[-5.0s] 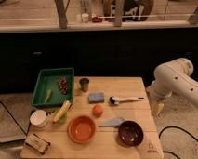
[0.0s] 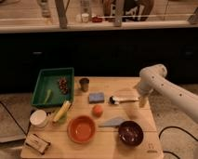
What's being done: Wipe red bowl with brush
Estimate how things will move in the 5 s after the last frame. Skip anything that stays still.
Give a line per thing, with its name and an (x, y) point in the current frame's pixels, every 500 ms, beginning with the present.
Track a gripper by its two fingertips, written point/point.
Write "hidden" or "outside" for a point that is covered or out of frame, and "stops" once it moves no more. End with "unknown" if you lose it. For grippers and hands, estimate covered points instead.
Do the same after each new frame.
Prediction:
robot's right gripper: (141, 107)/(134, 90) (140, 108)/(134, 90) (139, 108)/(134, 91) (138, 108)/(134, 91) (138, 109)/(134, 92) (138, 110)/(134, 93) (138, 110)/(133, 94) (138, 111)/(134, 95) stops

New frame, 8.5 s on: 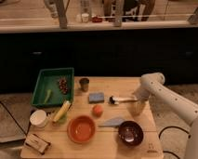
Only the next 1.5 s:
robot's right gripper: (139, 113)/(133, 96) (138, 112)/(131, 96) (137, 112)/(130, 96) (134, 111)/(127, 97)

